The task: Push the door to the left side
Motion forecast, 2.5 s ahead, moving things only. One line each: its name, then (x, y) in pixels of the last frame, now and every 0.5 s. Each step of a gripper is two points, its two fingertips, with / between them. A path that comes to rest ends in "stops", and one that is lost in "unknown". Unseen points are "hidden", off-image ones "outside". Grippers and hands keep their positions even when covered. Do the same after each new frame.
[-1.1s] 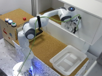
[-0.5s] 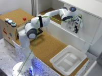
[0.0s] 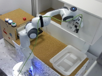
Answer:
white sliding cabinet door: (80, 23) (79, 23) (77, 22) (75, 21) (74, 20) (72, 19)
gripper: (78, 26)/(74, 24) (76, 25)/(75, 25) (74, 24)/(73, 24) (72, 23)/(71, 23) (71, 23)/(69, 22) (69, 22)/(67, 21)

